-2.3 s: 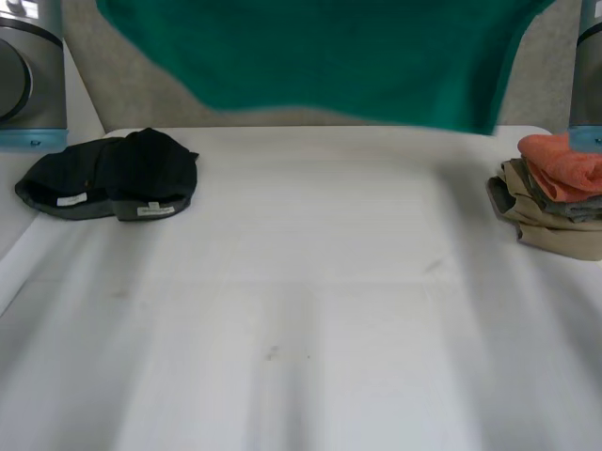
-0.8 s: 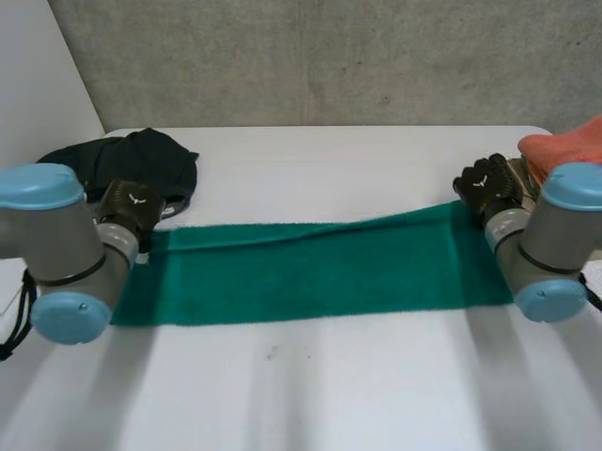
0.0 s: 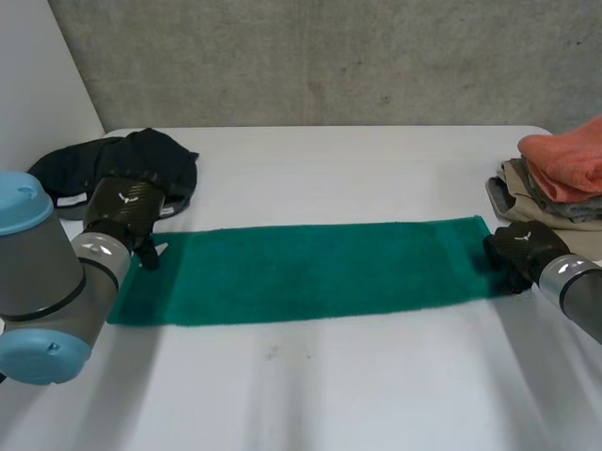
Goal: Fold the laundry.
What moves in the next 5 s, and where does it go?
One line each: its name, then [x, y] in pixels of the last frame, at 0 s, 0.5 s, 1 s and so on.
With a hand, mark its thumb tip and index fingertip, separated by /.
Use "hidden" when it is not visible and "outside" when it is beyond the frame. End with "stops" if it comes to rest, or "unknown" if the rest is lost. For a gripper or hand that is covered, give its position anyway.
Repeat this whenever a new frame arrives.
green towel: [310, 272] [365, 283] [335, 289] [306, 291] [294, 293] [294, 299] [294, 301] [292, 300] [292, 261] [459, 109] [576, 96]
left robot hand: [152, 266]/[169, 191] [145, 257]/[163, 174] [177, 254]/[199, 165] [190, 253]/[215, 162] [196, 264]/[218, 173] [243, 321]/[250, 234] [261, 295]/[287, 207] [312, 277]/[382, 190] [311, 266]/[385, 177] [310, 238]/[381, 137] [319, 242]/[390, 139]
right robot hand: [513, 288]/[490, 259] [495, 236]/[475, 202] [407, 274]/[370, 211] [323, 314]/[281, 254] [277, 334]/[240, 294] [320, 332]/[288, 268] [354, 317]/[312, 239] [328, 354]/[281, 274] [328, 288]/[293, 225] outside outside

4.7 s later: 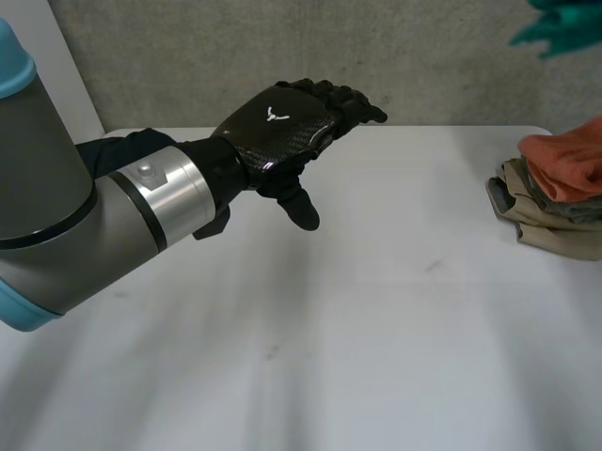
green towel: [569, 24] [580, 144] stops
dark navy shorts: [113, 177] [113, 177] [113, 177] [114, 176] [115, 176] [124, 177] [135, 178] [158, 184] [230, 208] [301, 232] [315, 248]
left robot hand: [312, 225]/[384, 118] [324, 253]/[394, 152] [340, 256]/[419, 148] [237, 228]/[283, 161] [135, 200]/[148, 173] [125, 193]/[132, 174] [137, 192]/[146, 171] [165, 191]/[175, 169] [256, 192]/[268, 167] [347, 192]/[360, 165] [272, 181]/[292, 98]
right robot hand: outside outside outside outside [481, 302]/[439, 220] [486, 299]/[449, 216] [492, 296]/[462, 211] [499, 293]/[474, 205] [508, 288]/[483, 196] [518, 284]/[493, 188] [503, 294]/[475, 199]

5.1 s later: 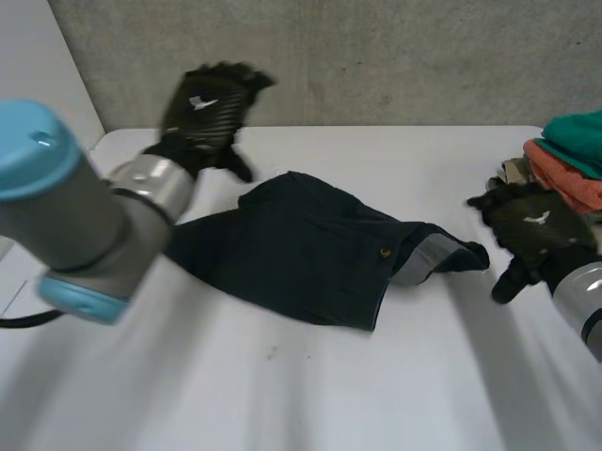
dark navy shorts: [315, 251] [315, 251] [332, 262] [349, 274] [358, 281] [358, 282] [356, 244] [361, 61] [340, 169] [339, 210] [343, 265]
left robot hand: [249, 179]/[271, 82] [176, 254]/[192, 225] [191, 258]/[212, 214] [207, 263]/[233, 202] [215, 269]/[243, 200] [229, 264]/[243, 235] [222, 201]/[234, 182] outside [217, 248]/[231, 218] [216, 244]/[232, 208] [179, 302]/[201, 267]
right robot hand: [499, 297]/[470, 202] [350, 350]/[319, 284] [389, 298]/[359, 245] [429, 246]/[400, 207] [470, 234]/[441, 176] [446, 254]/[424, 222] [439, 202]/[423, 176] outside [430, 228]/[413, 202] [430, 244]/[412, 218] [492, 309]/[453, 274]

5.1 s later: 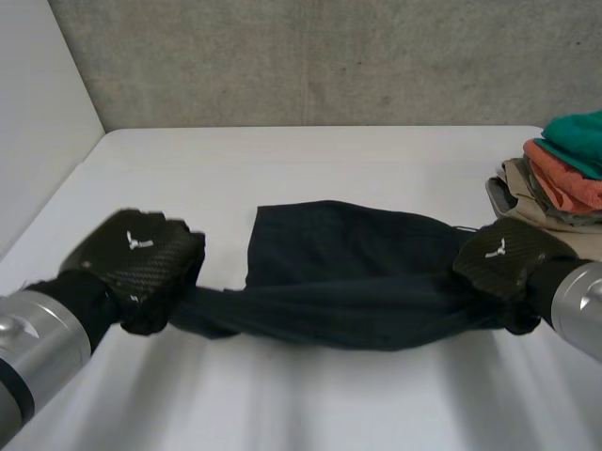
dark navy shorts: [343, 278] [343, 103] [310, 130] [331, 262] [339, 265] [340, 247] [349, 238] [373, 259] [341, 262] stops
left robot hand: [169, 317]/[194, 283] outside [183, 150]/[199, 116] [202, 328]/[224, 293] [243, 224]/[260, 185] [249, 238]/[271, 173] [248, 245]/[273, 156] [233, 218]/[249, 122] [255, 191]/[274, 88] [297, 215]/[339, 105] [339, 239]/[404, 122]
right robot hand: [508, 324]/[463, 288] outside [441, 152]/[422, 117] [458, 318]/[431, 285] [459, 259]/[442, 231] [461, 265]/[444, 239] [466, 260]/[448, 234] [453, 229]/[426, 192] [348, 273]/[291, 204] [360, 297]/[315, 231] [372, 322]/[340, 258]

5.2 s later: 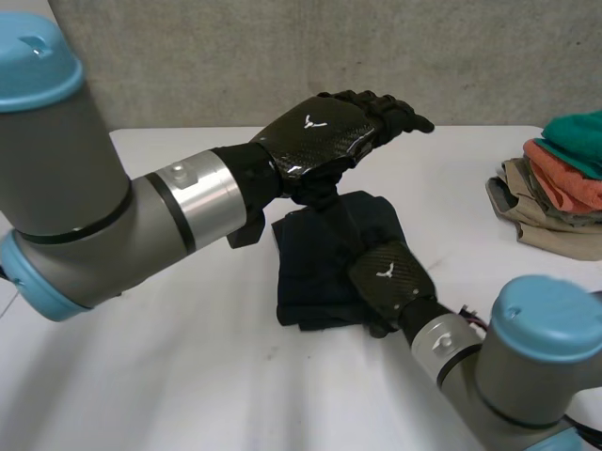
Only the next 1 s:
dark navy shorts: [341, 262] [402, 166] [463, 71]
left robot hand: [356, 249]/[430, 129] [349, 232]/[426, 108] [343, 215]/[421, 87]
right robot hand: [376, 332]/[350, 269] [437, 211]/[411, 155] [499, 90]/[472, 42]

